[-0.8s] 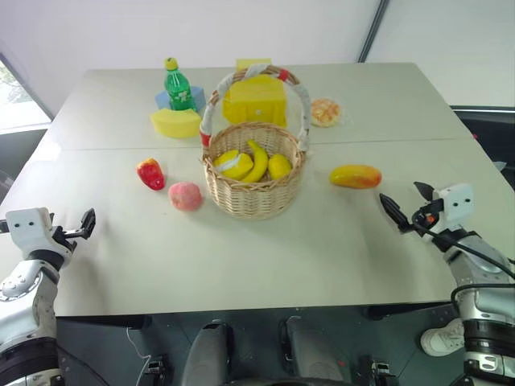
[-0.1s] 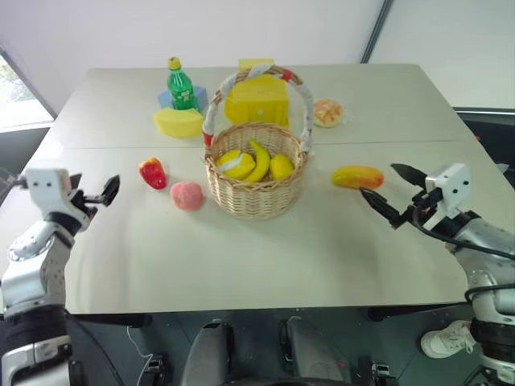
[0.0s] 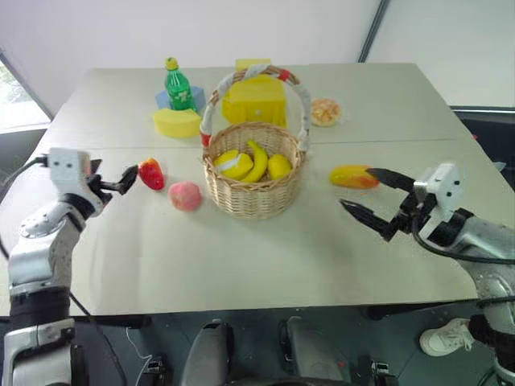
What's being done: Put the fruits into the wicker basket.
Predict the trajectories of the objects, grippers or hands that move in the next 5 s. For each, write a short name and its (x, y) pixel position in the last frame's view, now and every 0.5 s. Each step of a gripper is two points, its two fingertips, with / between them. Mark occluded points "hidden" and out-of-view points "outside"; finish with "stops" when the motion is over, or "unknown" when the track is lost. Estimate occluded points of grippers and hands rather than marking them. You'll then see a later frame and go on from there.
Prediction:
red and yellow apple: (151, 174) (151, 174) (137, 166) (171, 158) (238, 169) (262, 183) hidden hidden hidden hidden hidden
pink peach: (185, 196) (185, 196) (185, 196) (185, 196) (185, 196) (185, 193) (186, 177) (187, 160) (225, 150) (250, 159) (270, 166)
left gripper: (101, 160)/(137, 166) (140, 158)/(167, 160) (126, 157)/(151, 160) (163, 148)/(189, 160) (218, 134)/(244, 157) (181, 133)/(208, 154) (181, 134)/(208, 155) (182, 135)/(208, 155) (218, 135)/(243, 161) (238, 156)/(258, 188) (257, 173)/(273, 211)
right gripper: (365, 170)/(339, 200) (306, 168)/(289, 215) (302, 169)/(283, 213) (301, 164)/(280, 202) (303, 156)/(279, 189) (300, 153)/(276, 187) (294, 155)/(270, 191) (288, 157)/(265, 195) (302, 156)/(281, 192) (334, 156)/(317, 189) (360, 158)/(347, 182)

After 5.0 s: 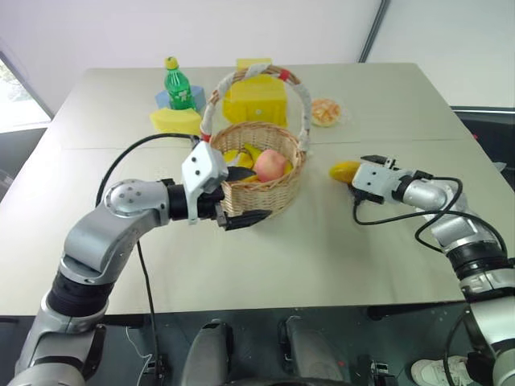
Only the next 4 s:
red and yellow apple: hidden hidden hidden (260, 150) (260, 150) (271, 149) hidden hidden hidden
pink peach: (270, 166) (270, 166) (270, 166) (270, 166) (270, 166) (281, 167) (350, 164) (400, 162) hidden
yellow-orange mango: (355, 173) (361, 164) (258, 153) (244, 157) (241, 154) (254, 154) (339, 138) (403, 126) (401, 126)
wicker basket: (255, 146) (255, 146) (255, 146) (255, 146) (255, 146) (267, 147) (350, 135) (411, 127) (409, 125)
yellow banana: (253, 164) (253, 164) (253, 164) (253, 164) (253, 164) (262, 167) (338, 157) (395, 149) (393, 149)
yellow lemon: (279, 166) (279, 166) hidden hidden (279, 166) (291, 170) (363, 162) (415, 156) (412, 156)
yellow fruit with white tape: (233, 165) (233, 165) (233, 165) (233, 165) (233, 165) (242, 166) (317, 148) (374, 135) (372, 134)
left gripper: (257, 173)/(273, 211) (231, 162)/(249, 198) (196, 158)/(216, 189) (202, 158)/(225, 190) (210, 156)/(233, 188) (217, 155)/(240, 187) (228, 155)/(249, 188) (228, 156)/(248, 188) (203, 162)/(223, 187)
right gripper: (360, 158)/(347, 182) (365, 155)/(356, 171) (262, 139)/(260, 164) (274, 106)/(255, 155) (305, 120)/(278, 144) (317, 125)/(302, 131) (401, 124)/(387, 123) (476, 133)/(448, 134) (456, 152)/(415, 170)

